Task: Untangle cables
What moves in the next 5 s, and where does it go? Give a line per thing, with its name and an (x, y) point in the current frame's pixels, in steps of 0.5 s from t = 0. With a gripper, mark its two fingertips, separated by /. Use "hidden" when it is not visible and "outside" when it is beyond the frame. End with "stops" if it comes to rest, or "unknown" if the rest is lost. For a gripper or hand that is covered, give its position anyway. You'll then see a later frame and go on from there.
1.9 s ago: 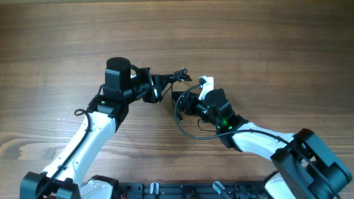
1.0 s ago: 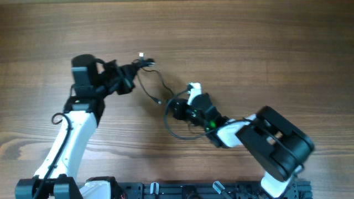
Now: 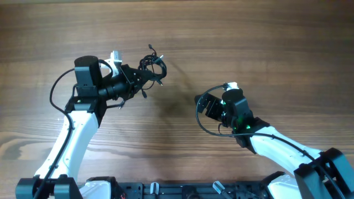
tangled black cables: (152, 69) (156, 71) (165, 72) (172, 74) (175, 83) (181, 92) (188, 102) (194, 99) (198, 89) (198, 88) (196, 84)
robot's left gripper: (151, 74)/(151, 74) (154, 77)/(154, 77) (159, 79)/(159, 79) (168, 82)/(168, 82) (167, 90)/(168, 90) (187, 109)/(187, 109) (190, 112)/(190, 112) (166, 89)/(174, 88) (185, 107)/(194, 91) (195, 106)/(196, 90) (182, 90)/(182, 90)
robot's right gripper: (196, 98)/(214, 106) (197, 96)/(213, 107) (202, 91)/(209, 112) (196, 83)/(202, 102) (211, 87)/(221, 87) (209, 81)/(215, 71) (196, 105)/(197, 105) (203, 99)/(203, 99) (204, 85)/(204, 85) (201, 87)/(202, 87) (195, 86)/(205, 91)

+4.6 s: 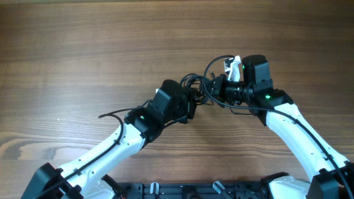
tangled black cables: (198, 88) (195, 83) (192, 78) (190, 75) (195, 78) (195, 80) (195, 88) (204, 107) (194, 94) (194, 89) (190, 83)
robot's left gripper: (196, 102)/(197, 91) (178, 86)/(178, 86) (182, 79)/(182, 79) (189, 79)/(189, 79) (193, 83)/(194, 83) (194, 85)/(194, 86) (189, 94)/(189, 94) (196, 110)/(196, 110) (189, 82)/(189, 82) (187, 77)/(187, 77) (185, 74)/(185, 74)
robot's right gripper: (200, 87)/(201, 88) (194, 87)/(206, 91) (193, 95)/(193, 95) (188, 85)/(196, 88) (196, 80)/(197, 81) (192, 75)/(205, 79) (217, 75)/(234, 69) (205, 91)/(218, 77) (204, 95)/(218, 87) (203, 90)/(216, 82) (204, 84)/(216, 74)

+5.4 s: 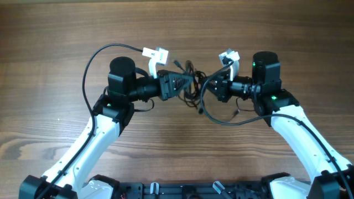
tangled black cables: (194, 88) (208, 90) (199, 105) (199, 102) (213, 86) (209, 92) (205, 92) (156, 88) (165, 85) (165, 74) (179, 74)
robot's left gripper: (189, 78)/(192, 79) (180, 74)/(186, 75) (191, 83)/(194, 84) (181, 104)/(181, 104) (160, 102)/(166, 101) (184, 92)/(198, 79) (186, 87)/(186, 87) (163, 72)/(163, 72) (163, 73)/(163, 73) (162, 67)/(162, 67) (187, 66)/(187, 67)
robot's right gripper: (201, 81)/(201, 81) (215, 84)/(215, 83) (204, 96)/(204, 96) (206, 87)/(206, 87) (222, 76)/(222, 76) (213, 82)/(214, 82) (213, 84)/(213, 84) (232, 72)/(250, 80) (231, 75)/(253, 86) (231, 75)/(253, 86) (231, 71)/(245, 91)

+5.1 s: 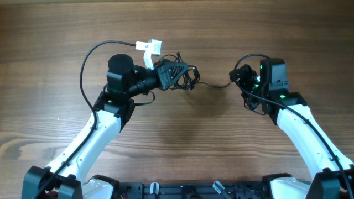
tangled black cables: (182, 75) (192, 76) (201, 77) (211, 78) (171, 87) (176, 90) (193, 91) (210, 93) (214, 93) (218, 94) (217, 94)
robot's left gripper: (187, 66)/(187, 66) (185, 65)/(185, 65) (190, 64)/(190, 64) (189, 81)/(189, 81) (178, 66)/(179, 65) (185, 87)/(200, 79) (180, 89)/(196, 81) (197, 86)/(208, 81) (206, 99)/(213, 97) (194, 87)/(194, 87) (205, 82)/(215, 76)
robot's right gripper: (231, 73)/(243, 93) (218, 77)/(236, 89) (200, 78)/(205, 76) (254, 71)/(254, 71) (259, 71)/(270, 84) (247, 73)/(259, 86) (250, 81)/(263, 98) (221, 97)/(227, 103) (227, 95)/(235, 103) (238, 100)/(239, 100) (229, 97)/(229, 97)

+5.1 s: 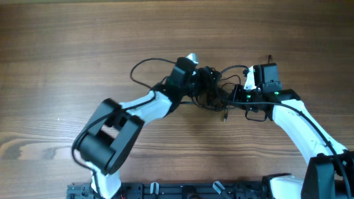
tangled black cables: (217, 94) (228, 83) (236, 86) (241, 97) (242, 97) (217, 95) (210, 95) (208, 96) (205, 98) (202, 101) (201, 104)
robot's left gripper: (211, 81)/(221, 75) (208, 67)/(208, 67) (96, 35)/(96, 33) (139, 55)/(149, 42) (150, 61)/(165, 47) (145, 64)/(161, 49) (156, 72)/(174, 59) (161, 83)/(179, 66) (163, 84)/(182, 67) (169, 87)/(188, 72) (173, 95)/(193, 78)
robot's right gripper: (229, 98)/(229, 98) (242, 95)/(242, 95) (280, 93)/(280, 94) (264, 85)/(278, 100) (257, 95)/(266, 104) (182, 97)/(183, 97) (197, 92)/(209, 92) (198, 103)/(206, 97) (200, 105)/(205, 101) (202, 91)/(202, 91) (202, 97)/(209, 96)

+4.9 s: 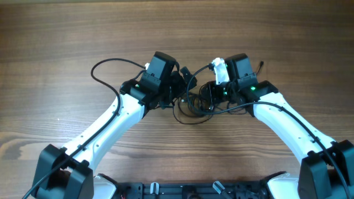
tangled black cables: (201, 103) (199, 104) (199, 104) (199, 104) (194, 97) (193, 97) (187, 90) (179, 79) (179, 82) (177, 81) (177, 79)
robot's left gripper: (175, 95)/(196, 80) (172, 99)/(189, 83) (184, 107)/(198, 100) (193, 110)/(193, 110) (182, 102)/(182, 102) (184, 102)/(184, 102) (180, 97)/(180, 97) (163, 83)/(163, 83) (172, 81)/(172, 81) (170, 80)/(170, 80) (171, 76)/(171, 76)
robot's right gripper: (202, 91)/(206, 90) (201, 110)/(201, 110) (210, 100)/(211, 100) (196, 114)/(203, 112) (196, 114)/(210, 111) (195, 104)/(197, 104) (218, 91)/(219, 90) (227, 84)/(236, 83) (178, 85)/(187, 82) (215, 72)/(225, 75) (180, 80)/(194, 78)

